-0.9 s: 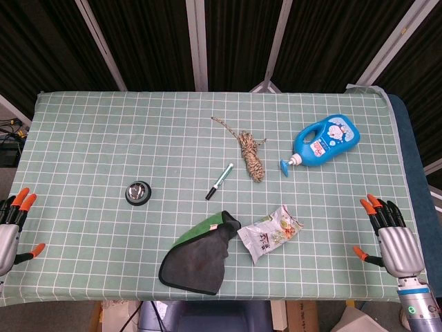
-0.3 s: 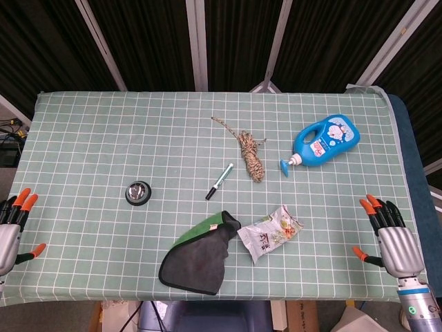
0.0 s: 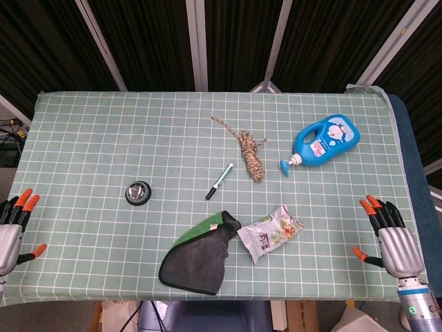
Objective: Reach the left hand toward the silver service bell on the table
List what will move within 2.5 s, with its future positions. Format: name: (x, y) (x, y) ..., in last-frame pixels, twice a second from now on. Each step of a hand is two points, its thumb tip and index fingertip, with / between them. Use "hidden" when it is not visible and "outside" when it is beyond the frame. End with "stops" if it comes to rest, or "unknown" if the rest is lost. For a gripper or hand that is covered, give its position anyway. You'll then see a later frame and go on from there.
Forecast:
left robot hand: (46, 245)/(39, 196) (52, 234)/(52, 191) (93, 212)/(106, 177) (116, 211)/(130, 180) (122, 215)/(137, 184) (127, 208)/(140, 176)

